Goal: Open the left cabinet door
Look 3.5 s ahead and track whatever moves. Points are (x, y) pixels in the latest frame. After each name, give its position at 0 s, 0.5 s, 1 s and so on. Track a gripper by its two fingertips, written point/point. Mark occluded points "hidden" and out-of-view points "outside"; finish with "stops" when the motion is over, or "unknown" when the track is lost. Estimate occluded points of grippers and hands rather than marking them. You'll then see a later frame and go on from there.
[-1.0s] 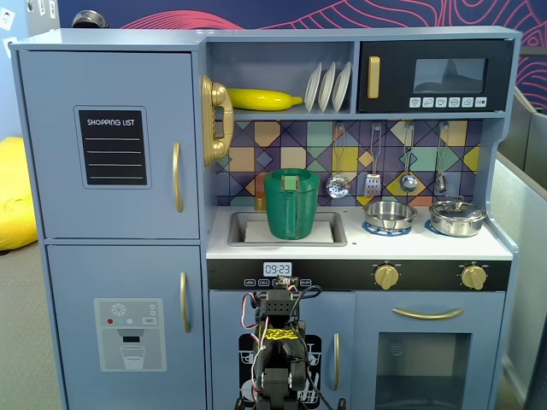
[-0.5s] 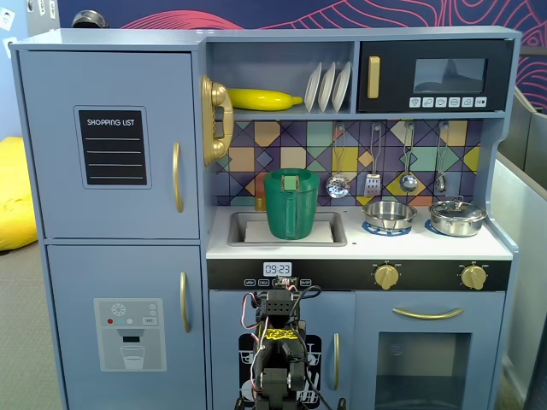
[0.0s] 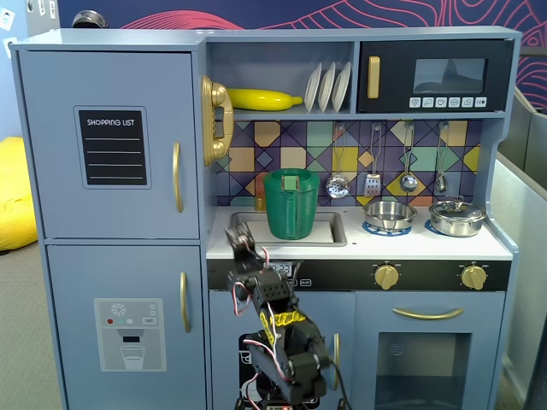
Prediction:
blue cabinet door with shopping list: (115, 146) (115, 146) (115, 147) (111, 150) (103, 155) (103, 155) (87, 160) (69, 165)
gripper: (247, 287)/(246, 288) (201, 209)/(187, 214) (180, 184)/(166, 188) (146, 193)/(135, 198) (159, 211)/(149, 218) (192, 201)/(190, 202) (144, 209)/(143, 209) (130, 230)/(130, 231)

